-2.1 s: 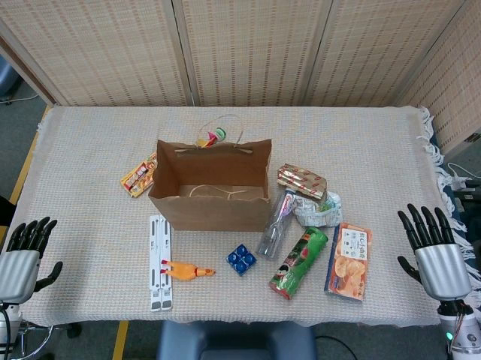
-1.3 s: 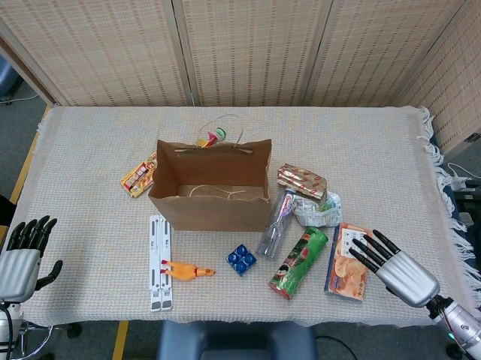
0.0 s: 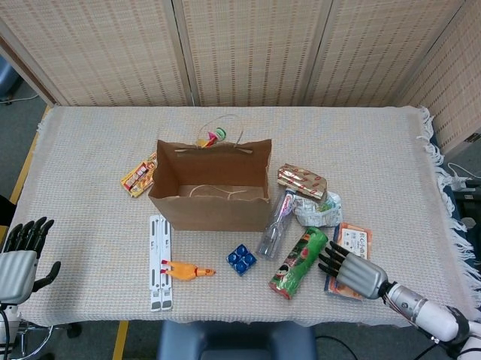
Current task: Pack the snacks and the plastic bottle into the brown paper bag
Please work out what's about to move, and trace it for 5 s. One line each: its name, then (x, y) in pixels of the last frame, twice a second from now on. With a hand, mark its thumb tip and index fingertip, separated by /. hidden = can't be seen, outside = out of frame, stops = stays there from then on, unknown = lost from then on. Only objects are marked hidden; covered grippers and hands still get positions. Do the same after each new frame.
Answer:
orange and blue cookie box: (349, 262) (347, 261) (357, 228) (370, 174) (316, 115) (234, 125) (214, 146) (188, 180) stops
right robot hand: (356, 285)/(319, 265) (350, 283)/(317, 266) (358, 254)/(331, 232) (367, 210)/(345, 170) (314, 155)/(270, 136) (249, 163)/(196, 143) (247, 165)/(184, 147) (259, 175)/(204, 151) (288, 217)/(267, 187) (323, 271)/(299, 247) (310, 271)/(286, 243)

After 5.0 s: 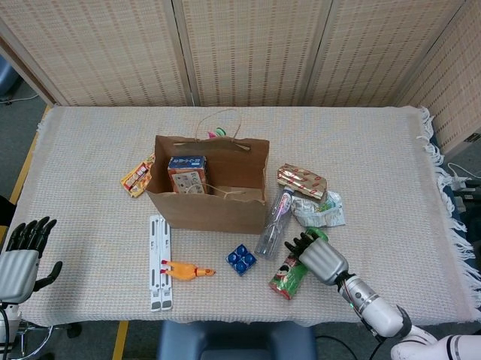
green chip can: (299, 263) (300, 263) (306, 255) (295, 194) (240, 175) (229, 178) (237, 183) (236, 191) (224, 190) stops
right robot hand: (310, 271)/(286, 243) (308, 269)/(286, 248) (314, 261)/(294, 238) (311, 209)/(290, 171) (253, 190)/(237, 151) (240, 188)/(223, 149) (247, 186)/(228, 136) (282, 195)/(269, 145) (327, 218)/(316, 174) (324, 222)/(316, 192) (315, 221)/(309, 198)

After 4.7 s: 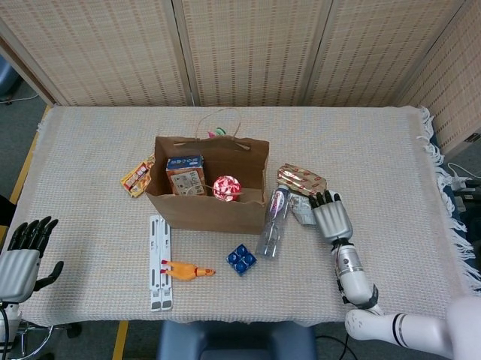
white and green snack pouch: (317, 209) (318, 207) (326, 180) (260, 142) (232, 158) (246, 168) (253, 184) stops
right robot hand: (316, 221)/(311, 197) (314, 220)/(308, 198) (325, 199)/(320, 167) (267, 165)/(256, 127) (233, 176)/(222, 146) (252, 176)/(238, 124) (312, 185)/(308, 129) (319, 195)/(319, 145) (310, 200)/(311, 156) (299, 199)/(300, 163) (299, 188)/(300, 161)

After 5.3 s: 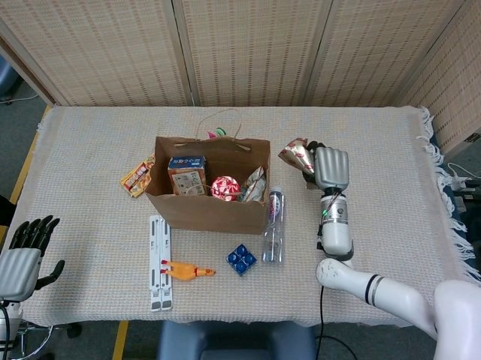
gold and red snack packet: (303, 160) (263, 148) (231, 157) (226, 170) (223, 175) stops
clear plastic bottle: (274, 226) (274, 226) (274, 226) (274, 226) (274, 226) (274, 226) (274, 226) (279, 223) (288, 220) (310, 181) (286, 133)
right robot hand: (306, 174)/(310, 146) (274, 170)/(270, 131) (246, 178)/(236, 139) (250, 178)/(242, 128) (296, 197)/(281, 145) (310, 229)/(289, 199) (291, 247)/(268, 233) (286, 247)/(264, 236) (289, 244)/(268, 239) (306, 215)/(286, 204) (283, 170)/(254, 166)

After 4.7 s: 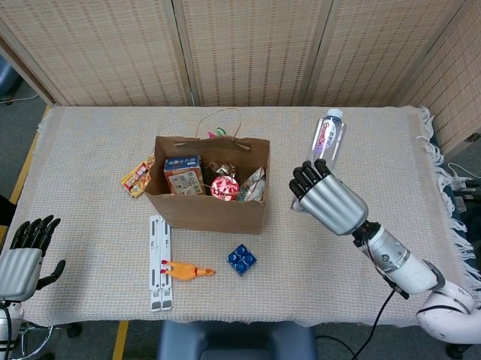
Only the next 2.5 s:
clear plastic bottle: (319, 160) (263, 114) (222, 137) (219, 147) (222, 150) (222, 150)
right robot hand: (312, 200)/(292, 184) (263, 151)/(228, 153) (238, 175)/(200, 161) (247, 180)/(181, 161) (268, 167)/(203, 146) (349, 229)/(336, 178)

